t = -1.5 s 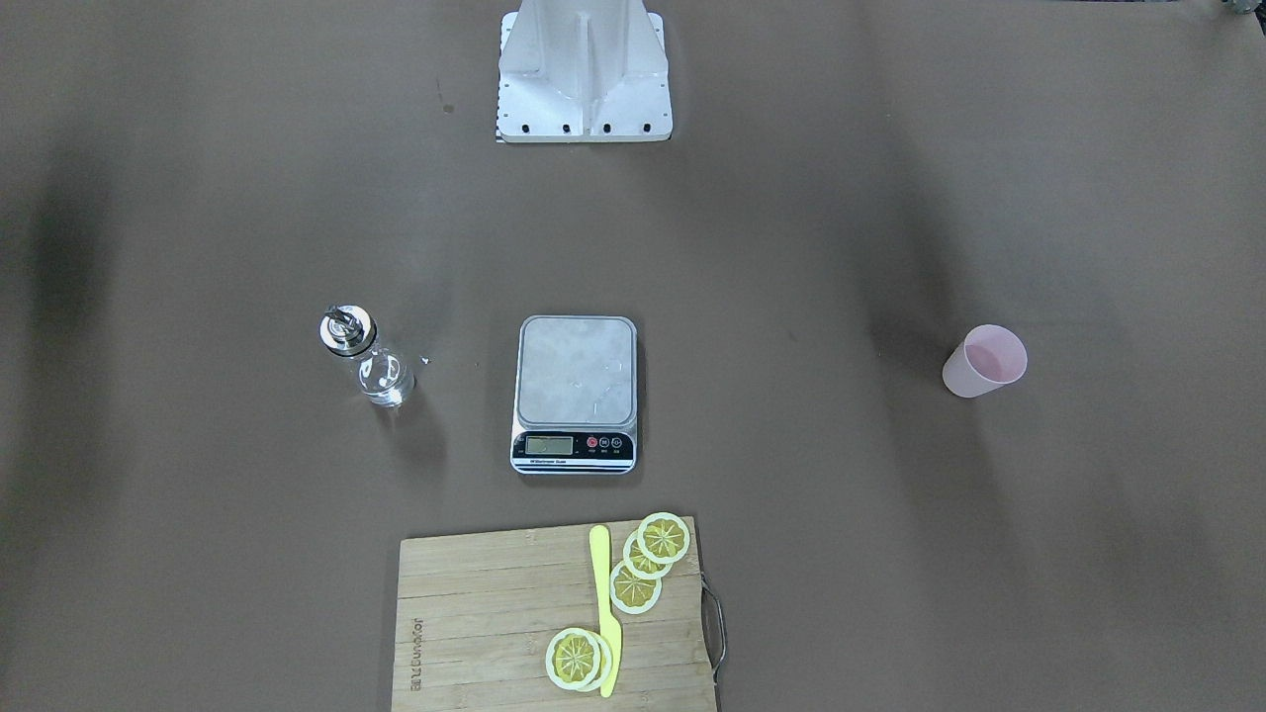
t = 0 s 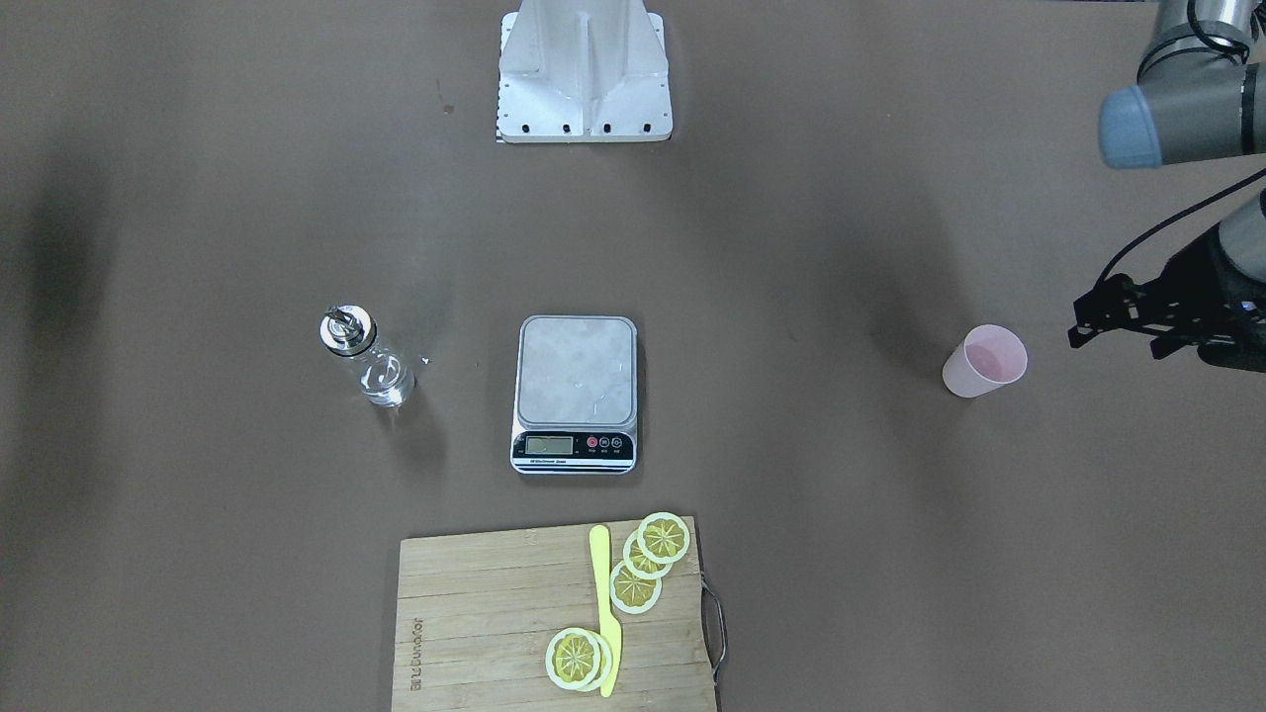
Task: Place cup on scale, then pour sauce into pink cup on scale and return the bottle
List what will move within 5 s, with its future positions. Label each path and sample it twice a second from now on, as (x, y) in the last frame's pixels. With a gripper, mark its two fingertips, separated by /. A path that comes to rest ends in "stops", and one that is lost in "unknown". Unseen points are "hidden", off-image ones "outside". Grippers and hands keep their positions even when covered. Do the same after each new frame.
pink cup: (983, 362) (983, 362) (983, 362) (983, 362) (983, 362) (983, 362) (983, 362) (967, 366) (939, 372) (845, 350) (716, 313)
robot's left gripper: (1152, 353)/(1075, 342) (1080, 343)/(1007, 334) (1085, 345)/(1014, 335) (1090, 359)/(1022, 350) (1070, 359)/(1011, 354) (1045, 355)/(995, 351) (1026, 355)/(990, 352) (1008, 355)/(1002, 354) (981, 362)/(979, 362) (872, 338)/(869, 339) (714, 299)/(712, 299)

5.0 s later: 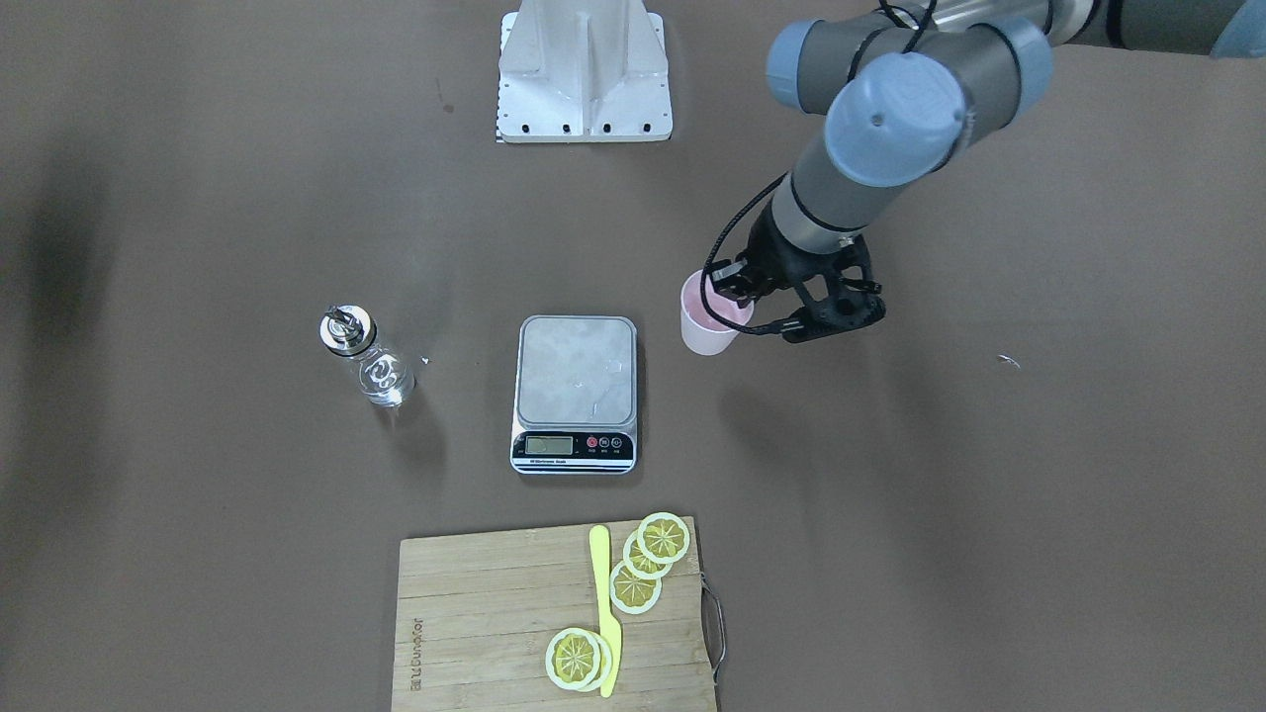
pink cup: (714, 312) (648, 326) (585, 338) (574, 341) (564, 344) stops
robot's left gripper: (713, 299)/(711, 299) (642, 302)/(640, 303) (614, 323)/(612, 324) (599, 326)/(596, 326) (593, 326)/(590, 326) (620, 324)/(574, 331) (709, 297)/(635, 299) (800, 291)/(721, 289) (934, 311)/(853, 298) (1047, 328)/(963, 307) (1071, 330)/(986, 308)
robot's right gripper: outside outside outside outside outside outside outside outside outside outside (30, 248)/outside

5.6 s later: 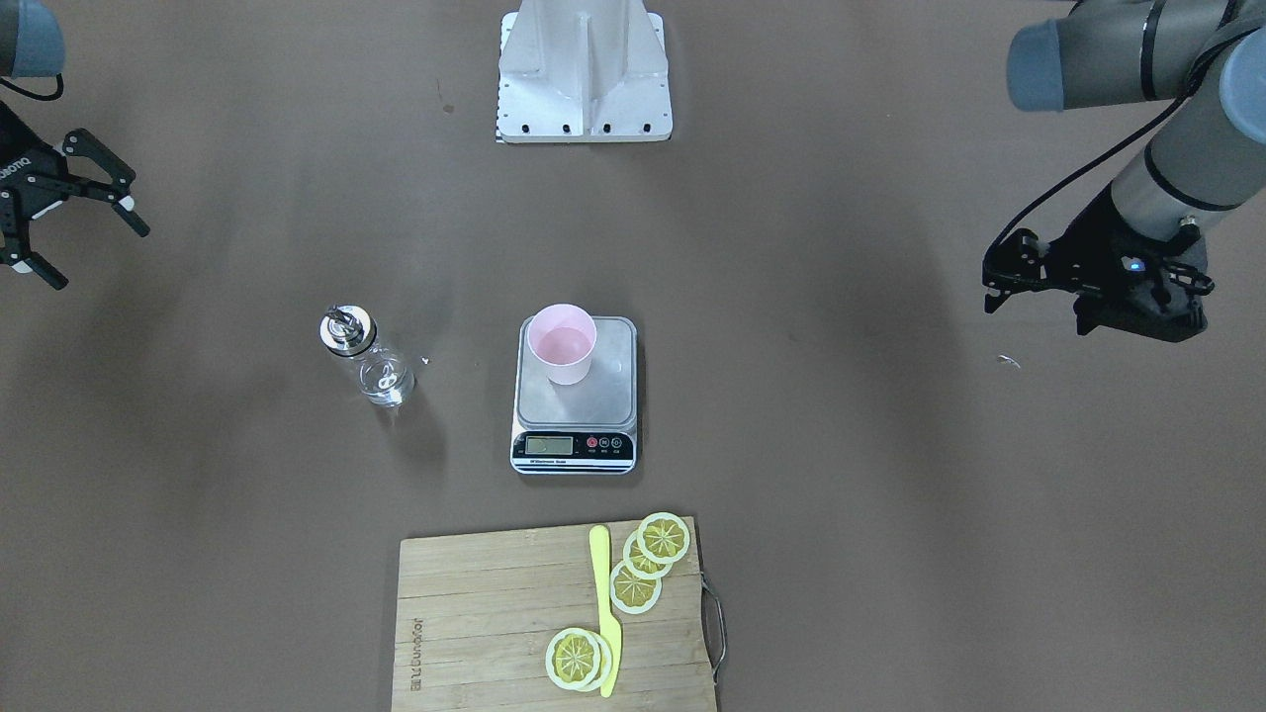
robot's right gripper: (135, 229)/(53, 276) (216, 242)/(140, 287) (271, 242)/(199, 285) (323, 241)/(255, 284) (350, 243)/(285, 286) (357, 247)/(292, 290) (370, 276)/(304, 314) (383, 283)/(317, 320) (388, 288)/(323, 325) (395, 298)/(329, 335) (395, 314)/(328, 350)

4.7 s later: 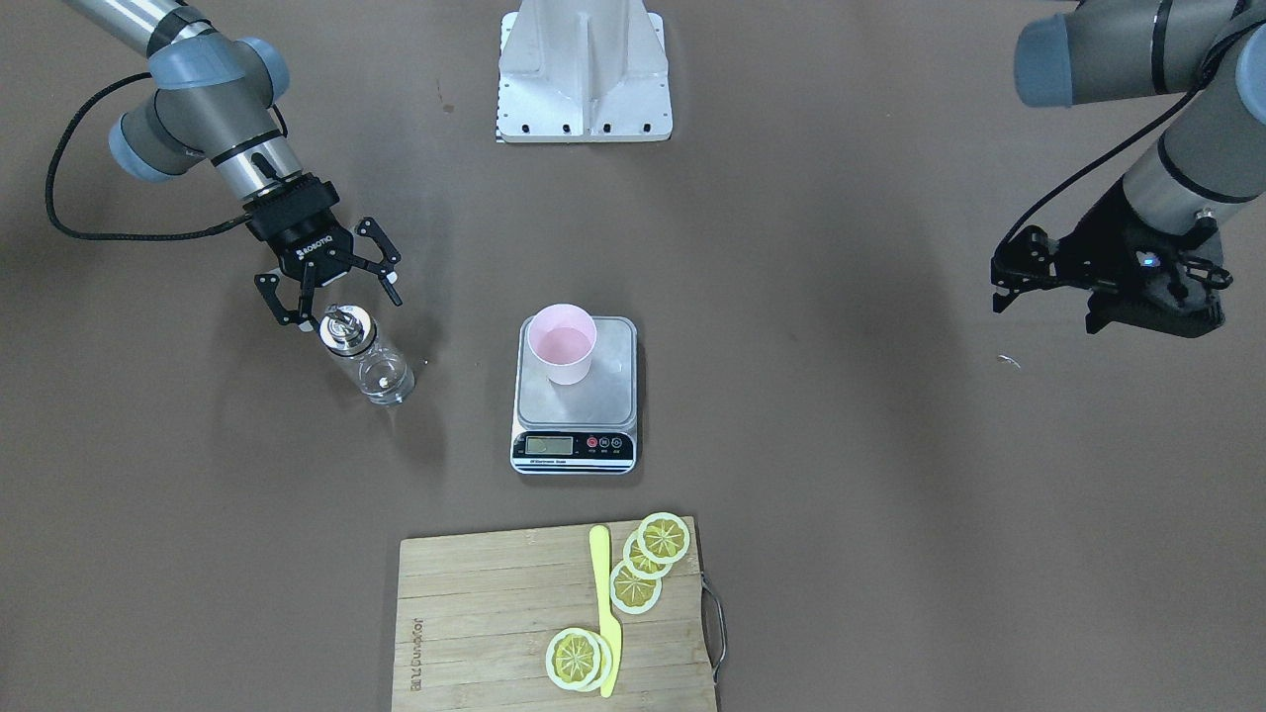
robot's right gripper: (398, 308)/(332, 345) (393, 318)/(325, 354) (394, 328)/(328, 364) (401, 329)/(334, 365) (396, 340)/(328, 375) (401, 352)/(334, 387) (405, 355)/(337, 390) (404, 356)/(338, 393) (413, 354)/(347, 392) stops

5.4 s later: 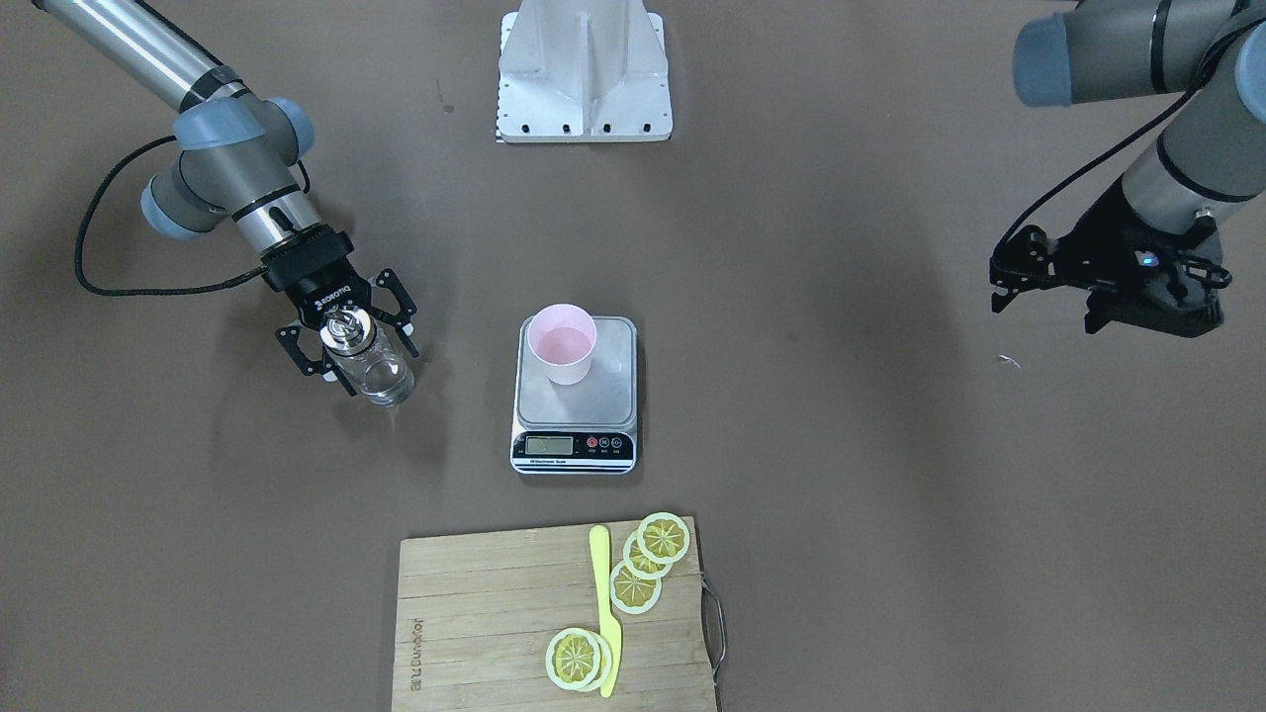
glass sauce bottle with metal spout: (368, 358) (367, 359) (365, 359) (364, 360) (350, 348) (335, 336) (344, 329) (364, 325) (372, 322) (375, 325) (388, 336)
robot's left gripper: (1083, 326)/(997, 306) (1084, 326)/(998, 306) (1083, 326)/(997, 306) (1083, 327)/(998, 306) (1098, 329)/(1012, 308) (1179, 333)/(1091, 306) (1228, 344)/(1147, 316) (1246, 352)/(1172, 322) (1263, 344)/(1189, 318) outside/(1214, 303) outside/(1247, 296)
robot's right gripper: (414, 365)/(359, 398) (411, 371)/(357, 401) (410, 373)/(362, 401) (402, 381)/(351, 409) (391, 382)/(335, 407) (360, 363)/(302, 384) (353, 352)/(300, 369) (372, 345)/(326, 358) (364, 343)/(324, 354) (371, 334)/(337, 346) (382, 342)/(352, 354)

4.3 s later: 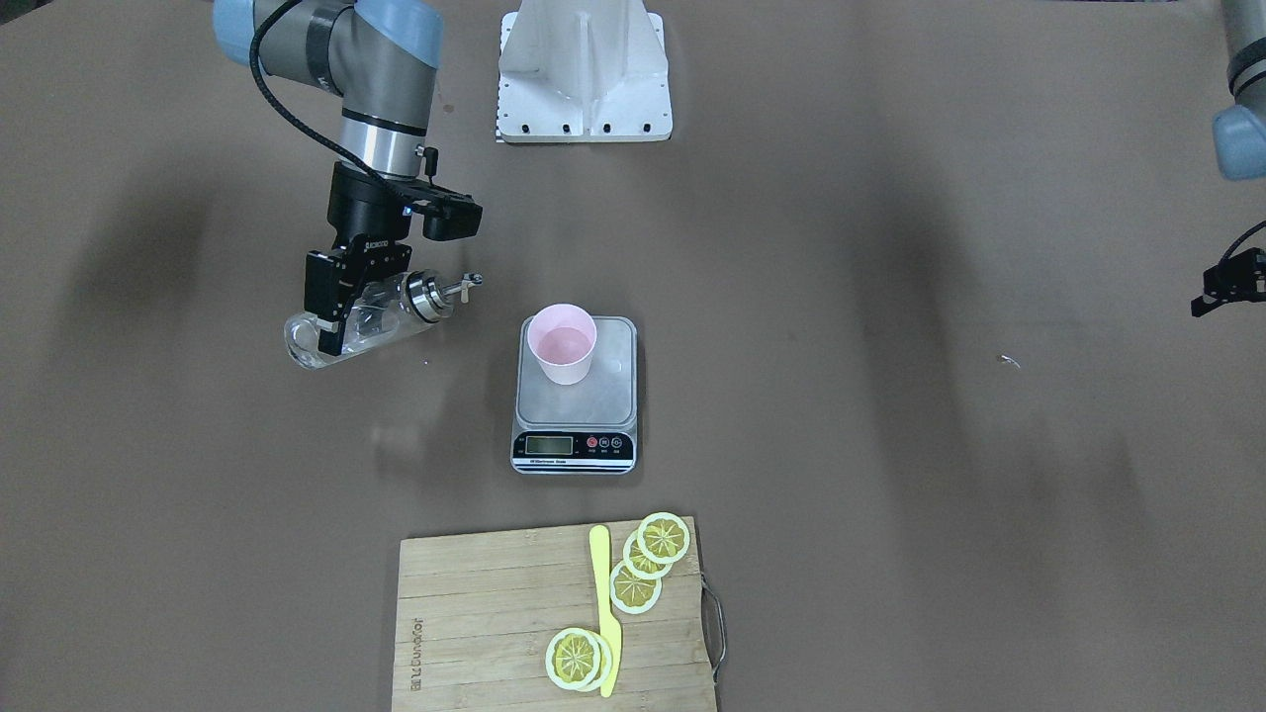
glass sauce bottle with metal spout: (370, 320) (383, 331) (396, 342) (409, 353) (411, 352) (412, 350) (413, 348) (411, 347) (411, 343) (414, 337) (417, 332)
robot's left gripper: outside/(1203, 307) outside/(1235, 298) outside/(1259, 295) outside outside outside outside outside outside outside outside
robot's right gripper: (366, 338)/(330, 349) (380, 337)/(349, 348) (387, 354)/(360, 365) (386, 373)/(365, 384) (397, 373)/(381, 385) (390, 369)/(379, 379) (380, 367)/(371, 377) (374, 365)/(367, 375) (377, 364)/(371, 374) (379, 362)/(374, 372) (391, 350)/(375, 357)

